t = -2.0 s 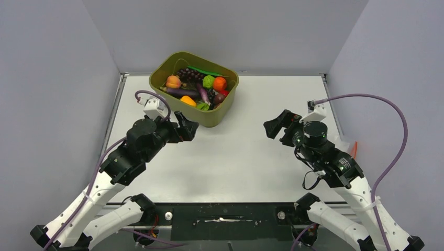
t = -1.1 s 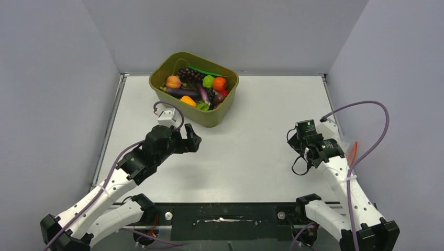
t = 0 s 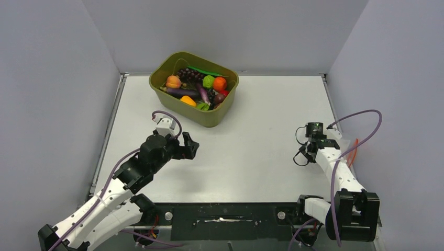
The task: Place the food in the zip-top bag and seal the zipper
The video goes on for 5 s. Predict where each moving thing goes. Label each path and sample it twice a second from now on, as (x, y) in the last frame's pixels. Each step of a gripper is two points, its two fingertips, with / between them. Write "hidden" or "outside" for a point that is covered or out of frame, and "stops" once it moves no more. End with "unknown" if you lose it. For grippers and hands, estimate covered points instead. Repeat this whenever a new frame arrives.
clear zip-top bag with orange zipper: (340, 151) (317, 144) (292, 136) (266, 137) (240, 142) (226, 143) (222, 143) (220, 143) (221, 145) (222, 144) (223, 138)
robot's left gripper: (180, 141)/(198, 143) (179, 141)/(197, 143) (184, 143)/(200, 147) (196, 140)/(207, 153) (206, 137)/(215, 157) (212, 140)/(217, 162) (216, 150)/(218, 159) (215, 149)/(217, 157) (215, 151)/(215, 151) (211, 147)/(211, 147) (207, 128)/(207, 128)
robot's right gripper: (307, 154)/(309, 156) (307, 154)/(307, 154) (288, 146)/(288, 146) (263, 141)/(263, 141) (240, 147)/(240, 147) (231, 148)/(231, 148) (227, 150)/(227, 150) (225, 146)/(225, 146) (225, 148)/(225, 148) (240, 144)/(246, 140) (254, 150)/(261, 143)

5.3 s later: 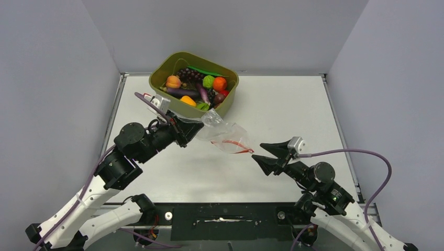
clear zip-top bag with orange zipper: (224, 134) (221, 131) (219, 129) (220, 131) (223, 132) (232, 131) (236, 131) (234, 134) (232, 136) (230, 138) (227, 140)
robot's left gripper: (203, 123)/(203, 123) (194, 120)/(194, 120) (192, 119)/(192, 119) (192, 120)/(192, 120) (194, 123)/(196, 124) (193, 124)/(203, 126) (194, 128)/(205, 131) (217, 136)/(225, 141) (223, 139)/(225, 140) (215, 134)/(215, 134) (216, 137)/(216, 137)
robot's right gripper: (252, 153)/(258, 144) (248, 150)/(254, 141) (242, 146)/(248, 138) (237, 143)/(242, 136) (242, 140)/(242, 140) (252, 138)/(252, 138) (258, 140)/(258, 140) (239, 139)/(239, 139) (231, 141)/(231, 141) (246, 145)/(246, 145) (246, 143)/(248, 143)

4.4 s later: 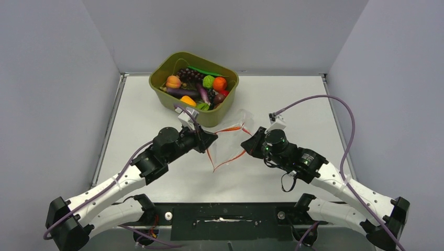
clear zip-top bag with orange zipper: (230, 138) (228, 139) (225, 141) (225, 140) (226, 140) (237, 140) (261, 139) (278, 138) (273, 139) (263, 138) (260, 138)
robot's left gripper: (217, 135)/(217, 135) (216, 135)/(216, 135) (219, 138)/(219, 138) (219, 137)/(219, 137) (217, 135)/(217, 135) (214, 131)/(216, 131) (207, 126)/(216, 128) (199, 104)/(209, 105) (194, 85)/(206, 86) (204, 83)/(214, 84) (212, 83)/(223, 85)
robot's right gripper: (243, 144)/(243, 144) (247, 145)/(249, 146) (238, 141)/(242, 142) (229, 145)/(234, 146) (238, 142)/(238, 142) (255, 142)/(255, 142) (268, 138)/(268, 138) (284, 142)/(284, 142) (277, 141)/(277, 141) (267, 138)/(267, 138) (265, 138)/(265, 138)

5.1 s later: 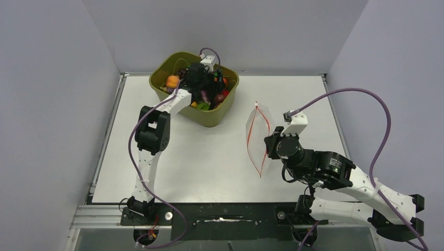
clear zip-top bag with orange zipper: (260, 138) (262, 139) (263, 140) (261, 142) (258, 143) (254, 142) (248, 139) (242, 138) (240, 139) (240, 142) (241, 146)
orange fruit: (220, 84) (221, 82) (221, 80) (218, 79) (215, 81) (212, 93) (215, 114) (225, 125) (229, 129) (231, 138) (249, 154)
robot's left gripper: (214, 83)/(225, 85) (217, 81)/(223, 82) (215, 81)/(222, 82) (213, 79)/(220, 80) (209, 79)/(216, 80) (204, 92)/(211, 94) (208, 117)/(212, 118) (218, 125)/(221, 126) (222, 129)/(225, 130) (221, 135)/(226, 137) (223, 135)/(229, 137)
robot's right gripper: (266, 138)/(266, 138) (268, 139)/(268, 139) (269, 141)/(269, 141) (266, 142)/(266, 142) (264, 143)/(264, 143) (260, 142)/(260, 142) (253, 139)/(253, 139) (246, 135)/(246, 135) (245, 135)/(245, 135) (242, 135)/(242, 135) (241, 136)/(241, 136)

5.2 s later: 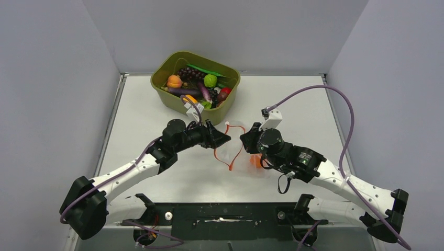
clear zip-top bag with orange zipper: (241, 148) (245, 146) (249, 143) (252, 141) (256, 143) (254, 148) (252, 148) (251, 148) (252, 148) stops
orange fruit: (257, 161) (257, 160) (255, 155) (252, 151) (263, 154) (265, 162) stops
robot's left gripper: (222, 135)/(230, 137) (217, 131)/(225, 134) (224, 137)/(232, 141) (234, 133)/(234, 133) (241, 135)/(243, 136) (223, 122)/(235, 127) (194, 90)/(206, 91) (194, 79)/(207, 80) (202, 79)/(214, 81) (203, 81)/(215, 84) (207, 82)/(215, 84)
robot's right gripper: (242, 136)/(242, 136) (247, 137)/(247, 137) (249, 138)/(249, 138) (267, 141)/(267, 141) (268, 143)/(268, 143) (262, 144)/(262, 144) (258, 143)/(258, 143) (257, 143)/(257, 143) (258, 142)/(258, 142) (257, 139)/(257, 139) (256, 139)/(256, 139)

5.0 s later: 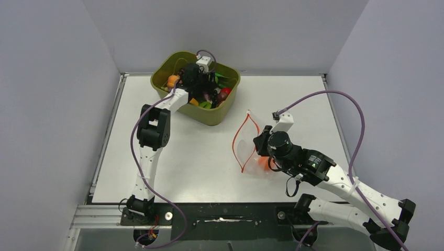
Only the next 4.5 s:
clear zip-top bag with orange zipper: (253, 145) (253, 147) (254, 148) (248, 143) (245, 142) (242, 143) stops
orange fruit: (266, 162) (266, 163) (266, 163) (257, 160) (253, 159) stops
bumpy round green fruit: (210, 80) (210, 79) (207, 79) (204, 101) (212, 118) (222, 132) (230, 137) (233, 140) (245, 158) (250, 166)
robot's left gripper: (207, 82)/(215, 84) (205, 80)/(213, 82) (202, 82)/(211, 83) (201, 102)/(208, 102) (205, 122)/(211, 123) (219, 133)/(225, 135) (226, 138)/(232, 140) (226, 137)/(234, 140) (225, 136)/(234, 140) (220, 136)/(230, 139)
robot's right gripper: (256, 139)/(256, 139) (256, 141)/(256, 141) (257, 141)/(257, 141) (255, 139)/(255, 139) (248, 136)/(248, 136) stops

